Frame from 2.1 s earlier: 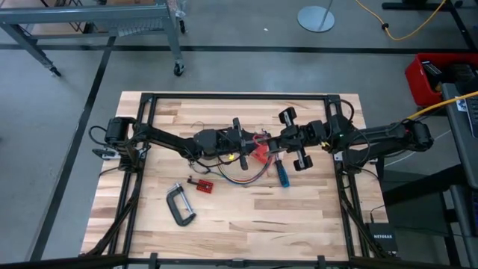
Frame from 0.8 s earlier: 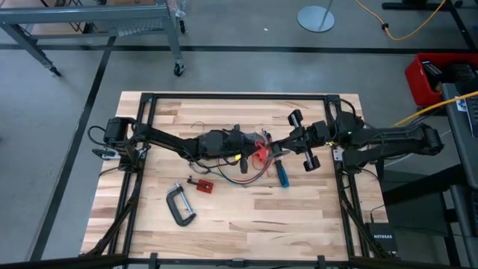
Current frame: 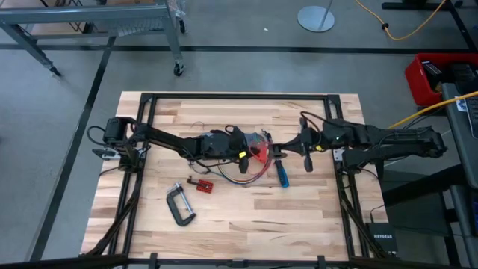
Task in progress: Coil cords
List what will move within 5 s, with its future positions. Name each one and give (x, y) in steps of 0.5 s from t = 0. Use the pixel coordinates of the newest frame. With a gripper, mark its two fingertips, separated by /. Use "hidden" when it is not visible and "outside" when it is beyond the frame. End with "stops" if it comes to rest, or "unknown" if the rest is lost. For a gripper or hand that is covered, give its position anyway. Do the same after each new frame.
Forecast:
black spool with red wire: (270, 150) (269, 151) (267, 151) (264, 148) (260, 143) (256, 137) (256, 136) (252, 129) (248, 119) (243, 109) (243, 115)
thin red wire: (257, 152) (254, 153) (250, 153) (247, 150) (247, 149) (249, 146) (252, 137) (250, 137) (249, 134) (249, 132) (248, 136)
robot's left gripper: (259, 151)/(259, 151) (253, 143)/(253, 143) (245, 138)/(245, 138) (246, 138)/(246, 138) (246, 143)/(246, 143) (247, 137)/(247, 137) (251, 128)/(251, 128) (253, 136)/(253, 136) (254, 147)/(254, 147) (252, 145)/(252, 145) (248, 139)/(248, 139)
robot's right gripper: (281, 147)/(281, 147) (282, 148)/(282, 147) (274, 154)/(274, 154) (268, 149)/(268, 149) (268, 142)/(268, 142) (264, 140)/(264, 140) (262, 135)/(262, 135) (256, 127)/(256, 127) (256, 116)/(256, 116) (252, 108)/(252, 108) (250, 114)/(250, 114)

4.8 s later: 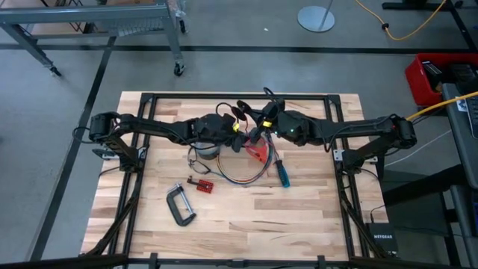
black spool with red wire: (240, 110) (247, 123) (255, 135) (259, 140) (265, 144) (270, 148) (264, 142) (259, 131) (258, 123) (255, 119) (254, 112)
thin red wire: (248, 134) (248, 139) (248, 143) (250, 143) (253, 147) (256, 151) (257, 152) (257, 148) (260, 143) (261, 141) (262, 139)
robot's left gripper: (251, 140)/(251, 140) (244, 137)/(244, 137) (241, 134)/(241, 134) (245, 129)/(245, 129) (246, 131)/(247, 133) (241, 122)/(245, 126) (243, 148)/(244, 151) (252, 152)/(253, 157) (256, 148)/(256, 153) (263, 141)/(265, 150) (266, 140)/(267, 149)
robot's right gripper: (248, 110)/(248, 110) (255, 121)/(255, 121) (264, 137)/(264, 137) (268, 142)/(269, 142) (272, 144)/(272, 144) (277, 148)/(277, 148) (271, 144)/(271, 143) (266, 129)/(266, 129) (265, 123)/(265, 123) (260, 117)/(260, 117) (258, 112)/(258, 112)

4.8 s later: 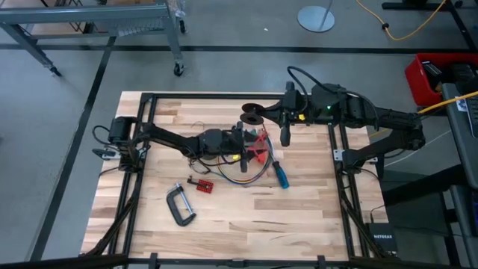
black spool with red wire: (252, 114) (258, 110) (263, 106) (274, 100) (293, 95) (299, 119) (292, 140) (274, 151) (263, 150) (258, 143) (255, 136)
thin red wire: (261, 140) (264, 137) (267, 135) (272, 131) (281, 128) (279, 140) (256, 134) (241, 125) (235, 118) (233, 113) (231, 110)
robot's left gripper: (265, 139)/(267, 149) (266, 143)/(267, 151) (263, 153)/(263, 154) (261, 155)/(261, 155) (257, 157)/(257, 157) (242, 144)/(242, 144) (222, 120)/(222, 120) (221, 101)/(221, 101) (228, 90)/(228, 90) (231, 84)/(231, 84) (229, 89)/(229, 89)
robot's right gripper: (258, 112)/(258, 112) (258, 113)/(258, 113) (261, 110)/(261, 110) (280, 101)/(280, 100) (299, 94)/(299, 93) (305, 119)/(305, 119) (299, 142)/(299, 141) (280, 154)/(280, 153) (267, 151)/(267, 150) (254, 142)/(254, 142) (265, 132)/(265, 132)

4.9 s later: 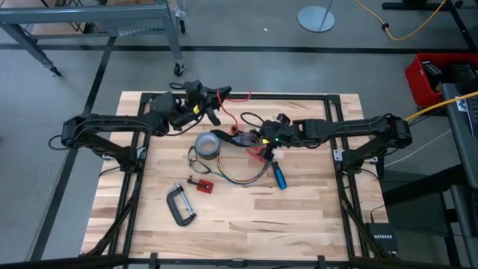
black spool with red wire: (255, 137) (258, 131) (261, 124) (263, 116) (264, 108) (267, 112) (260, 123) (245, 118) stops
thin red wire: (231, 109) (232, 115) (233, 121) (234, 129) (235, 143) (239, 153) (244, 168) (242, 166) (244, 168) stops
robot's left gripper: (230, 87)/(230, 87) (229, 101)/(229, 101) (231, 110)/(231, 111) (234, 135)/(233, 144) (232, 163)/(229, 173) (221, 148)/(223, 155) (213, 136)/(218, 141) (234, 137)/(238, 143) (237, 134)/(242, 140) (237, 135)/(242, 141) (239, 138)/(243, 144)
robot's right gripper: (262, 136)/(263, 136) (267, 121)/(268, 121) (270, 118)/(270, 118) (271, 114)/(271, 113) (271, 104)/(272, 104) (276, 112)/(276, 111) (269, 124)/(269, 124) (248, 117)/(248, 117) (246, 119)/(246, 119) (250, 120)/(250, 120) (254, 117)/(254, 117)

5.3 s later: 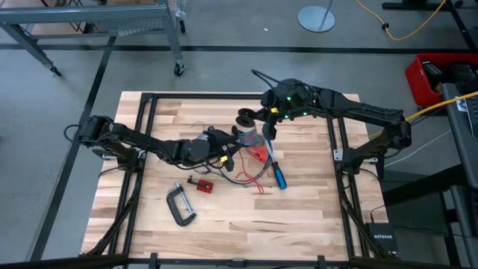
black spool with red wire: (246, 117) (243, 117) (251, 126) (255, 134) (250, 134) (245, 134) (237, 120) (229, 113) (232, 114) (233, 114) (234, 107)
thin red wire: (247, 169) (247, 169) (247, 164) (247, 160) (247, 157) (247, 153) (249, 153) (249, 152) (249, 152) (249, 150) (249, 139)
robot's left gripper: (239, 138)/(243, 144) (239, 138)/(243, 143) (235, 139)/(236, 139) (232, 127)/(232, 127) (232, 120)/(232, 120) (234, 114)/(234, 114) (239, 127)/(239, 127) (235, 130)/(235, 130) (229, 125)/(229, 125) (229, 128)/(234, 132) (232, 133)/(236, 136)
robot's right gripper: (253, 117)/(253, 117) (251, 117)/(251, 117) (257, 127)/(257, 127) (263, 132)/(263, 132) (263, 123)/(263, 122) (254, 130)/(254, 130) (242, 117)/(242, 117) (234, 111)/(234, 111) (239, 115)/(239, 115) (241, 113)/(241, 113) (242, 106)/(242, 106)

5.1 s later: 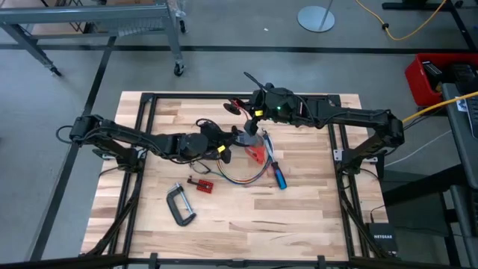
black spool with red wire: (235, 106) (231, 108) (231, 118) (231, 122) (230, 124) (235, 122) (246, 127) (257, 134) (256, 129) (249, 124) (247, 130)
thin red wire: (249, 137) (248, 135) (247, 137) (247, 138) (247, 139) (248, 139) (248, 139) (246, 138) (243, 136) (241, 133) (238, 129)
robot's left gripper: (234, 133)/(237, 137) (245, 139)/(248, 142) (247, 140)/(250, 143) (246, 138)/(249, 141) (247, 139)/(248, 139) (248, 140)/(248, 140) (239, 140)/(239, 140) (232, 131)/(232, 131) (238, 125)/(238, 125) (238, 122)/(238, 122) (237, 116)/(237, 116)
robot's right gripper: (241, 105)/(241, 104) (239, 105)/(239, 105) (238, 117)/(238, 117) (237, 120)/(237, 120) (236, 122)/(236, 122) (239, 121)/(239, 121) (255, 126)/(255, 126) (265, 134)/(265, 134) (264, 129)/(264, 129) (257, 122)/(257, 122) (253, 131)/(253, 131)

